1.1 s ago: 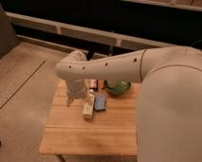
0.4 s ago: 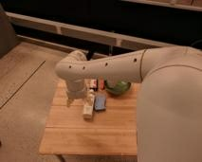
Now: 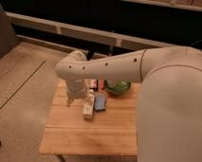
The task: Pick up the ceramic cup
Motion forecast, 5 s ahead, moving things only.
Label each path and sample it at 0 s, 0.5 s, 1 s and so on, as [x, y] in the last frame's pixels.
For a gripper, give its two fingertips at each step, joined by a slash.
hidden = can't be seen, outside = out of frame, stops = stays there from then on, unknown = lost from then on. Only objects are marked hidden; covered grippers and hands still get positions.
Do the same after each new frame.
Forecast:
robot's right gripper: [71, 108]/[90, 105] [71, 107]/[90, 105] [71, 108]/[90, 105] [76, 97]/[95, 95] [86, 84]/[105, 81] [87, 82]/[106, 79] [95, 74]/[111, 70] [97, 73]/[113, 69] [99, 73]/[114, 67] [98, 76]/[112, 70] [102, 79]/[116, 75]

